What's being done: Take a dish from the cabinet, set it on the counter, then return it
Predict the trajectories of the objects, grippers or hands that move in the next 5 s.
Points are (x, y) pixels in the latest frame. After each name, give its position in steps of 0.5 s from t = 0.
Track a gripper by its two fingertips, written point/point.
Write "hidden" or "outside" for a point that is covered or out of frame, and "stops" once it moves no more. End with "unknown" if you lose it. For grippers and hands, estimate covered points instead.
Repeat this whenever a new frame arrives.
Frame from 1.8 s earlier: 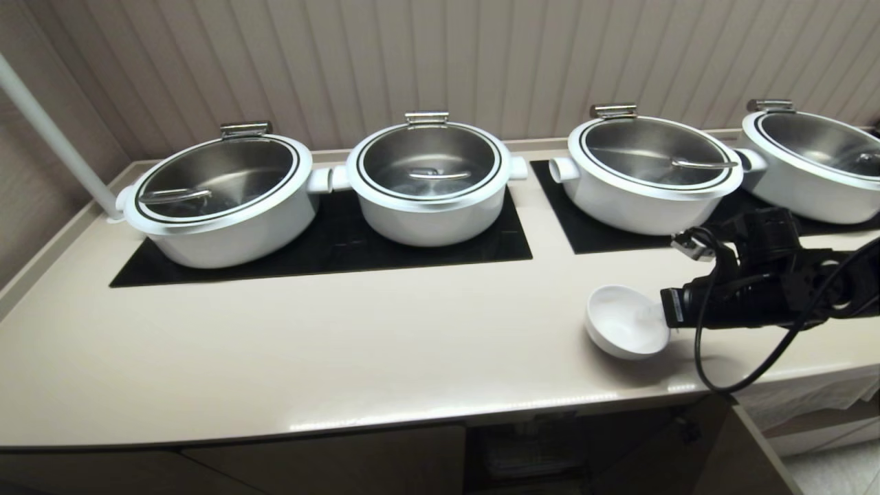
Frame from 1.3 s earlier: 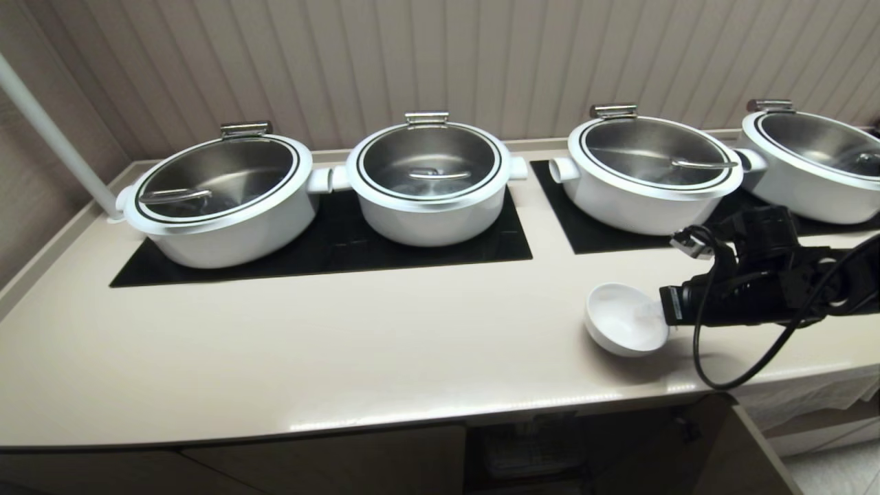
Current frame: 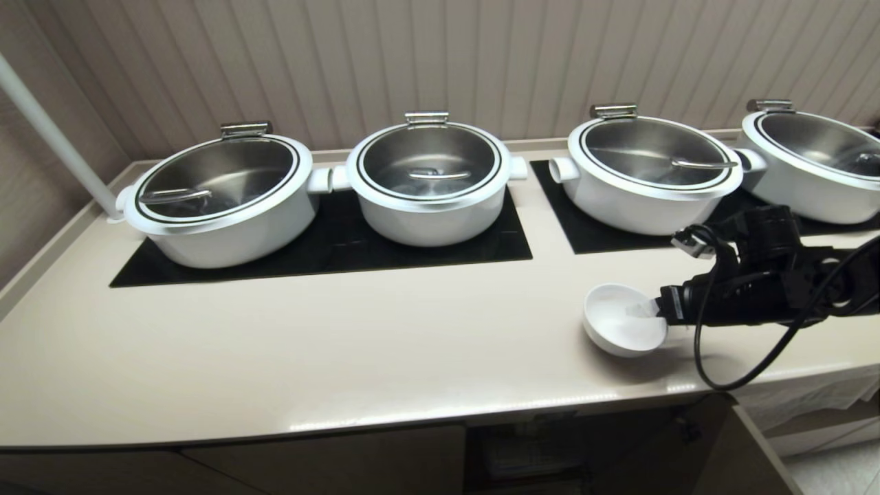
robot's right gripper: (620, 307)/(645, 306) (616, 304)/(652, 303) (619, 289)/(660, 287) (626, 268)/(669, 256) (658, 247)/(672, 242) (695, 262)/(697, 261) (740, 298)/(743, 297) (766, 362)/(768, 362) (773, 426)/(775, 425) (797, 475)/(800, 474) outside

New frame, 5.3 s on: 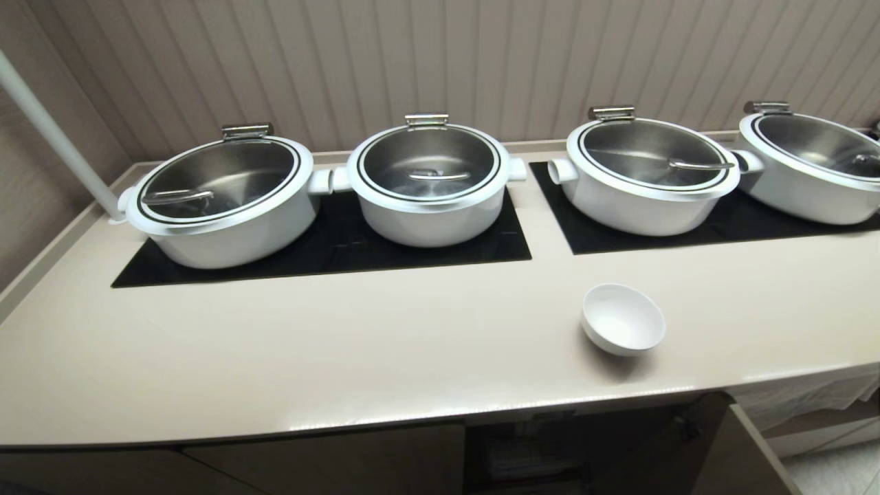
robot's right gripper: outside outside outside outside outside outside outside (845, 279)/(848, 279) (763, 250)/(766, 250) (713, 267)/(715, 267) (663, 277)/(672, 273)

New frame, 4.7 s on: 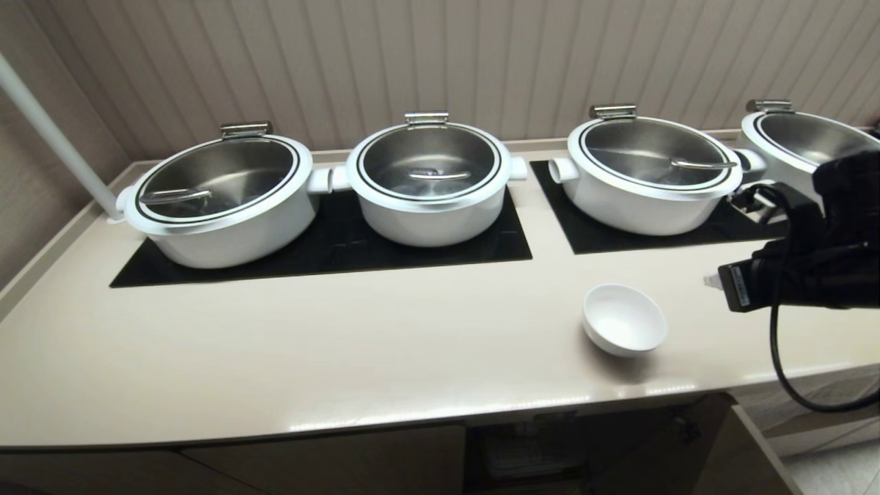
robot's right gripper: (695, 273)/(697, 272) (655, 286)/(677, 278) (650, 298)/(693, 281) (631, 290)/(680, 271) (618, 306)/(668, 288) (613, 319)/(663, 300) (609, 321)/(662, 309) (608, 326)/(661, 313) (606, 329)/(658, 316) (603, 335)/(655, 321) (603, 335)/(655, 322)

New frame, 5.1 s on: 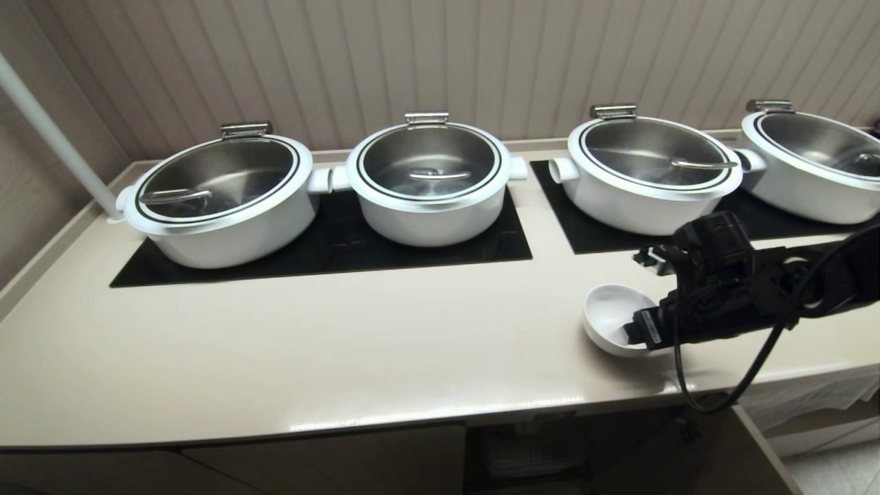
small white bowl: (624, 320) (624, 320) (622, 320) (616, 320) (613, 320) (617, 323) (626, 330) (640, 338) (666, 363) (706, 417) (744, 463)
robot's right gripper: (603, 335)/(655, 322) (602, 331)/(654, 320) (602, 331)/(654, 322) (618, 326)/(637, 323) (623, 319)/(630, 318) (626, 322)/(634, 321) (636, 323)/(641, 322) (650, 330)/(656, 331) (673, 345)/(680, 346) (710, 395)/(718, 396) (758, 466)/(765, 467)

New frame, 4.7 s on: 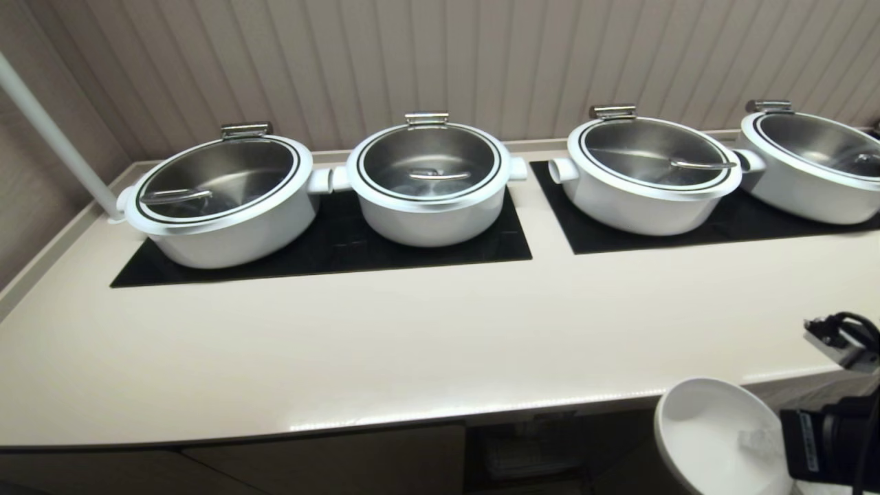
small white bowl: (729, 448) (757, 477) (775, 494) (777, 494) (777, 494) hidden hidden hidden hidden hidden hidden
robot's right gripper: (731, 425)/(739, 426) outside outside outside outside outside stops

